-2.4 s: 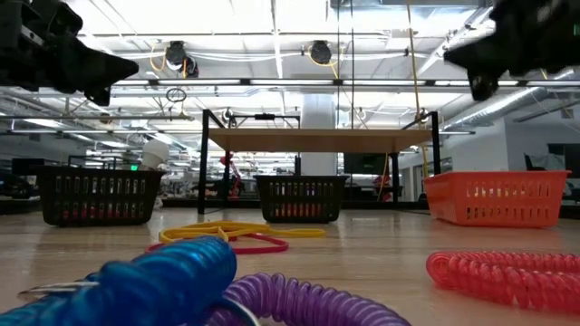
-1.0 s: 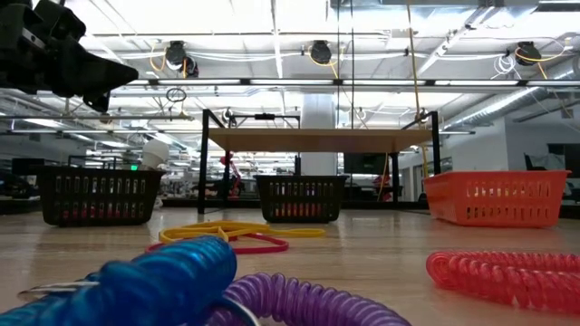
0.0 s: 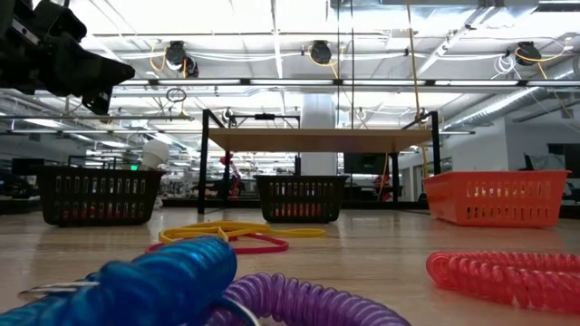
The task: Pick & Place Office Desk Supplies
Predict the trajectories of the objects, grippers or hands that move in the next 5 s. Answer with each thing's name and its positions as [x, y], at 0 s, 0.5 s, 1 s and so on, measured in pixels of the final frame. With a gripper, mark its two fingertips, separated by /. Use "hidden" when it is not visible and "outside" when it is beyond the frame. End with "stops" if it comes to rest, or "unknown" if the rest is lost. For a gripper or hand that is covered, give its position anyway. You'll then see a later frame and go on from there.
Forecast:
yellow and white packet: hidden hidden hidden hidden [527, 27] [517, 65] [500, 129] [494, 165] [495, 181] [497, 194] [497, 194]
robot's left gripper: [133, 72]/[132, 70] [133, 72]/[132, 70] [135, 73]/[133, 71] [142, 79]/[141, 78] [138, 62]/[137, 60] [140, 69]/[139, 67] [142, 71]/[141, 69] [142, 71]/[141, 70] [141, 69]/[140, 68] [140, 59]/[139, 57] [140, 80]/[139, 78]
robot's right gripper: outside outside outside outside outside outside/[467, 6] [449, 123]/[447, 126] [463, 180]/[460, 180] [455, 152]/[448, 161] [417, 9]/[402, 34] outside

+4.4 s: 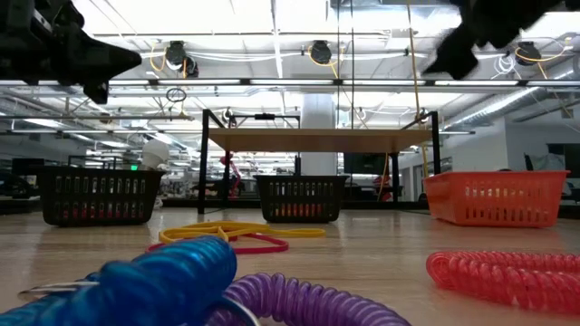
robot's left gripper: [140, 58]/[139, 57] [141, 77]/[140, 75] [142, 60]/[141, 59] [143, 68]/[142, 67] [144, 75]/[144, 74] [143, 92]/[143, 91] [145, 59]/[145, 59] [198, 33]/[197, 32] [249, 108]/[249, 99] [309, 171]/[316, 158] [308, 224]/[316, 228]
robot's right gripper: [429, 54]/[416, 77] outside outside [433, 60]/[433, 60] [429, 83]/[429, 83] [432, 88]/[432, 88] [432, 86]/[432, 86] [432, 88]/[432, 88] [432, 90]/[432, 90] [431, 100]/[431, 100] [430, 96]/[430, 96]

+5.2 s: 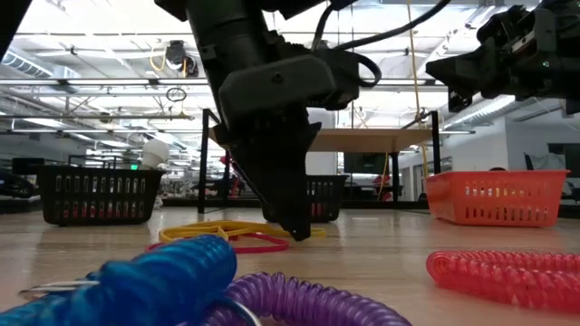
yellow rubber band: [257, 230] [260, 231] [279, 177] hidden hidden hidden [125, 58] [117, 72] [111, 88] [127, 100] [118, 38]
robot's left gripper: [289, 228]/[296, 233] [280, 288]/[281, 290] [312, 87]/[312, 87] outside outside outside [115, 26]/[115, 26] [118, 31]/[118, 31] [115, 50]/[115, 50] [123, 54]/[123, 54] outside
robot's right gripper: [430, 94]/[430, 95] [430, 93]/[430, 93] [430, 84]/[430, 85] [429, 96]/[429, 96] [429, 95]/[428, 95] [428, 92]/[428, 92] [428, 86]/[428, 86] [428, 80]/[427, 81] [417, 82]/[417, 83] [410, 124]/[410, 124] [406, 117]/[406, 117]

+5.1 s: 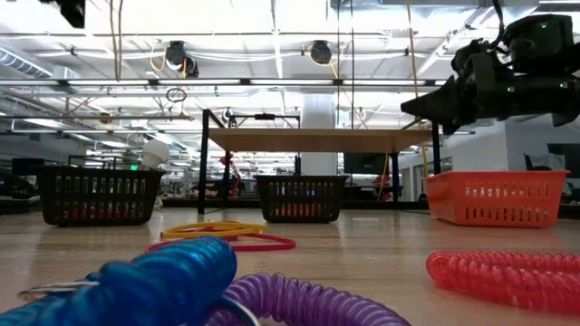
yellow rubber band: [116, 25] [113, 65] [110, 105] [107, 143] [104, 181] [101, 206] stops
robot's left gripper: outside [123, 11]/[123, 11] [120, 67]/[120, 67] [114, 109]/[114, 109] [112, 156]/[112, 156] [103, 172]/[99, 173] [143, 92]/[124, 83] [114, 27]/[113, 26] [120, 47]/[120, 47] [128, 68]/[127, 67] [131, 71]/[130, 70]
robot's right gripper: [406, 124]/[406, 124] [405, 125]/[405, 125] [405, 126]/[405, 126] [407, 137]/[407, 137] [407, 137]/[407, 137] [408, 134]/[408, 134] [407, 130]/[407, 131] [410, 121]/[410, 121] [412, 111]/[412, 111] [416, 107]/[416, 108] [400, 74]/[400, 74]

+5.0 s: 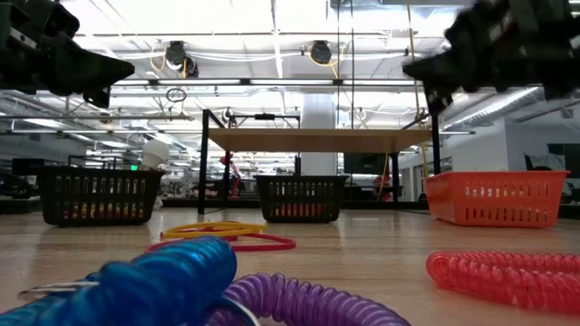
red spiral wrist keychain: [515, 279] [515, 279] [515, 279] [515, 279] [513, 276] [505, 260] [496, 243] [419, 97] hidden hidden [449, 11]
robot's right gripper: [400, 74]/[400, 74] outside [511, 2]/[510, 2] [503, 96]/[436, 143] [514, 206]/[446, 212] outside/[487, 307] outside [399, 26]/[398, 28] outside outside [457, 10]/[457, 10]

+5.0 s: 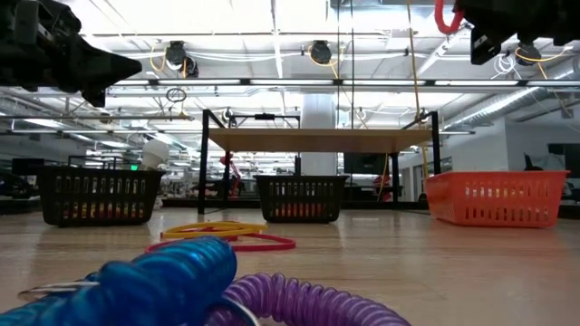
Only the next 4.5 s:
red spiral wrist keychain: [449, 11] [446, 47] [449, 42] [446, 46] [429, 61] [386, 55] [325, 102] [306, 158] [302, 171] [301, 194]
robot's left gripper: [140, 66]/[139, 64] [143, 73]/[142, 71] [144, 76]/[144, 75] [144, 84]/[143, 83] [144, 80]/[144, 80] [145, 69]/[144, 68] stops
robot's right gripper: [457, 10]/[457, 10] [450, 50]/[450, 51] [458, 67]/[458, 67] [458, 69]/[458, 70] [442, 73]/[442, 73] [387, 52]/[387, 53] [318, 92]/[319, 92] [299, 155]/[299, 155] [296, 167]/[296, 167] [289, 160]/[293, 162]

